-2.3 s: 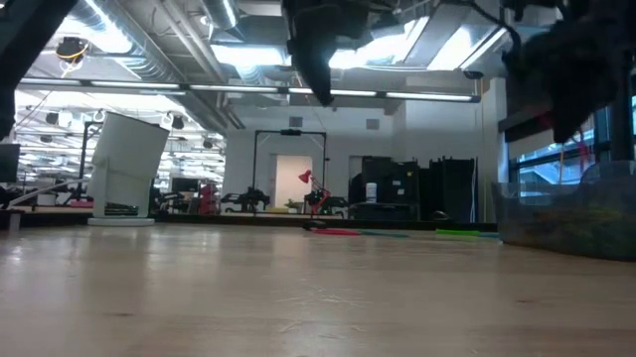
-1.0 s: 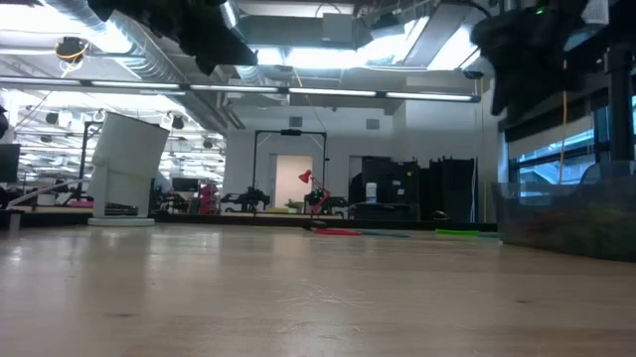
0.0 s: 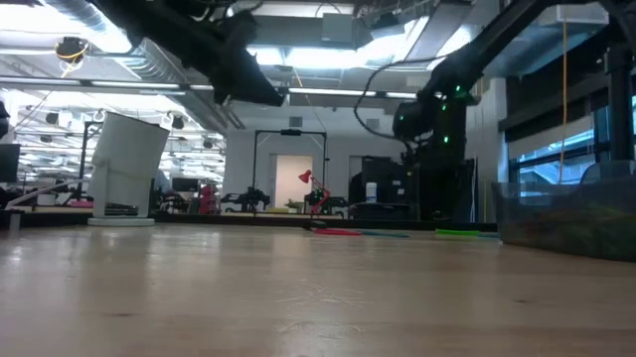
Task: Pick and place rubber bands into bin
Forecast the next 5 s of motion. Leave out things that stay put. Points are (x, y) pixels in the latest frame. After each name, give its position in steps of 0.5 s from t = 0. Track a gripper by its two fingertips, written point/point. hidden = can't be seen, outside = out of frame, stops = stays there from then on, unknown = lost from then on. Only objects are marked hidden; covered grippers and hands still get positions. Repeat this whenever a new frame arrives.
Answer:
green rubber band: (457, 233) (457, 232) (471, 187) (485, 142) (519, 157) (553, 172) (577, 189) (585, 209) stops
robot's left gripper: (282, 103)/(282, 103) (289, 108)/(289, 108) (287, 99)/(287, 99) (273, 100)/(273, 100) (282, 90)/(282, 90) (286, 88)/(286, 88) (288, 85)/(288, 85) (295, 101)/(295, 101) (318, 110)/(318, 110) (315, 143)/(315, 143) (316, 182)/(313, 185)
robot's right gripper: (443, 215)/(446, 215) (454, 243)/(457, 243) (461, 223)/(461, 223) (480, 136)/(481, 136) (544, 103)/(544, 103) (591, 171)/(591, 171) (589, 180)/(592, 185) (601, 166)/(591, 174) (624, 172)/(616, 177) stops

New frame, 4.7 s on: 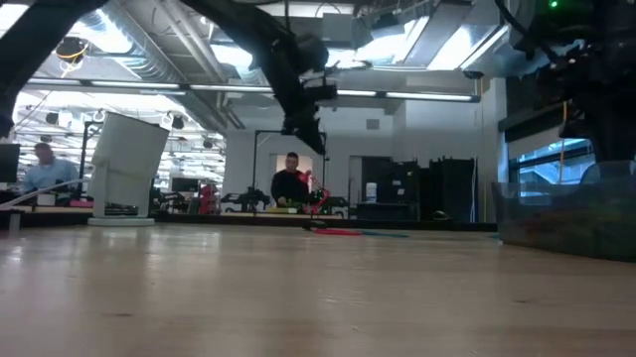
black rubber band: (314, 226) (314, 226) (313, 226) (308, 226) (300, 212) (312, 166) (349, 100) (385, 54) (388, 52) stops
robot's left gripper: (324, 152)/(324, 152) (319, 193)/(313, 198) (329, 204)/(319, 210) (320, 224)/(310, 229) (291, 230)/(291, 230) (310, 177)/(310, 177) (350, 101)/(350, 101) (387, 58)/(388, 58) (393, 50)/(393, 50) stops
robot's right gripper: (628, 174)/(621, 178) (618, 172)/(613, 177) (590, 168)/(587, 173) (563, 162)/(561, 166) (547, 155)/(545, 160) (497, 137)/(497, 143) (424, 83)/(427, 86) (406, 34)/(411, 43) (385, 32)/(392, 44) (382, 35)/(385, 39) (387, 45)/(387, 45)

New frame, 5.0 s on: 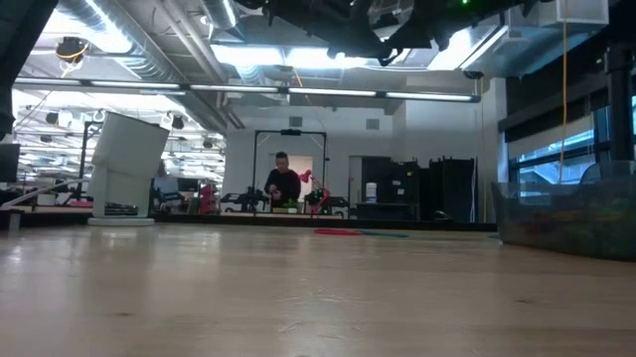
black rubber band: (391, 55) (408, 60) (488, 88) (549, 110) (585, 128) (583, 141) (580, 155) (570, 180) (558, 205) stops
robot's left gripper: (391, 53)/(392, 52) (375, 55)/(380, 53) (350, 81)/(350, 81) (327, 127)/(327, 127) (320, 132)/(320, 132) (322, 131)/(322, 130) (343, 117)/(343, 117) (363, 109)/(363, 109) (382, 90)/(382, 90) (374, 97)/(378, 95) (352, 136)/(361, 130)
robot's right gripper: (387, 45)/(387, 45) (403, 53)/(404, 53) (478, 86)/(478, 87) (546, 84)/(546, 84) (579, 155)/(579, 155) (594, 216)/(596, 217) (577, 180)/(586, 184) (576, 144)/(581, 155) (581, 139)/(577, 150) (581, 139)/(577, 150) (566, 144)/(564, 151)

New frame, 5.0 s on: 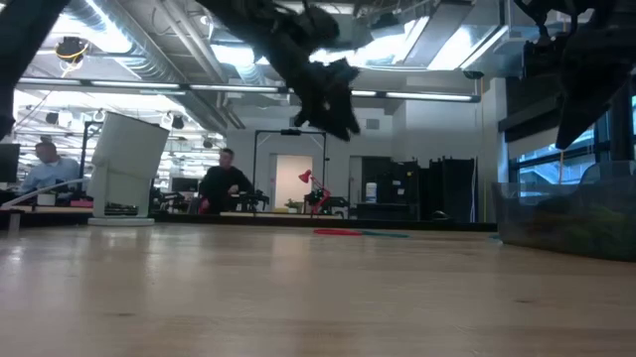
red rubber band: (338, 231) (338, 231) (336, 229) (336, 201) (371, 112) (425, 55) (447, 40) (450, 46) (452, 52) (475, 52) (542, 69)
robot's left gripper: (352, 136)/(361, 130) (322, 216)/(328, 216) (323, 234)/(326, 236) (331, 205)/(331, 205) (367, 118)/(367, 118) (426, 52)/(426, 52) (446, 16)/(446, 16) (447, 16)/(447, 16) (431, 33)/(440, 27) (365, 76)/(368, 74) (308, 112)/(308, 112)
robot's right gripper: (566, 144)/(564, 151) (555, 146)/(555, 150) (554, 146)/(554, 150) (554, 145)/(554, 150) (519, 127)/(520, 134) (450, 59)/(452, 70) (424, 31)/(429, 48) (426, 48)/(426, 49) (431, 54)/(431, 54) (461, 51)/(461, 51) (510, 73)/(510, 73)

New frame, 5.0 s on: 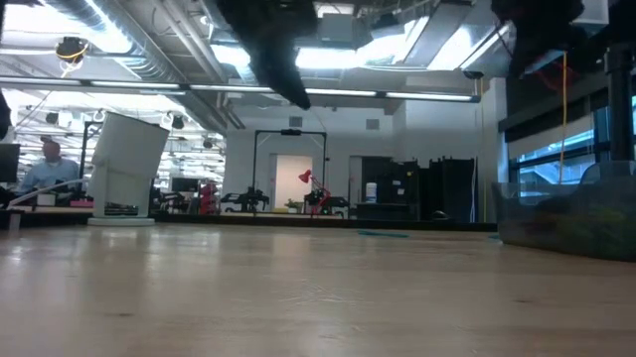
red rubber band: (542, 69) (574, 165) (568, 191) (568, 210) stops
robot's left gripper: (308, 112)/(308, 112) (267, 111)/(267, 111) (266, 113)/(266, 113) (266, 112)/(266, 112) (266, 111)/(265, 111) (294, 85)/(294, 85) (299, 80)/(299, 80) (291, 95)/(291, 95) (290, 96)/(290, 96) (286, 101)/(286, 101) (286, 101)/(286, 101)
robot's right gripper: (510, 73)/(510, 73) (582, 173)/(582, 173) (584, 181)/(602, 186) (573, 137)/(603, 146) (553, 138)/(577, 145) (459, 117)/(475, 125) (466, 162)/(484, 165) (495, 223)/(515, 223) (492, 232)/(510, 232) (498, 244)/(508, 243) (502, 228)/(503, 228)

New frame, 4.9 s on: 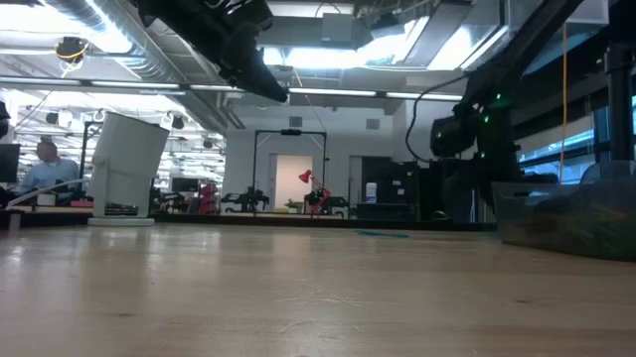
light blue rubber band: (509, 234) (505, 235) (503, 235) (503, 235) (503, 235) (496, 219) (480, 181) (464, 142) (525, 128) (559, 151) (572, 184)
robot's right gripper: (505, 240)/(505, 240) (490, 168)/(490, 168) (489, 136)/(490, 136) (482, 183)/(495, 185) (490, 235)/(513, 233) (490, 250)/(503, 248) (480, 220)/(480, 220) (478, 140)/(478, 140) (554, 117)/(554, 117) (591, 143)/(591, 143) (587, 151)/(599, 152)

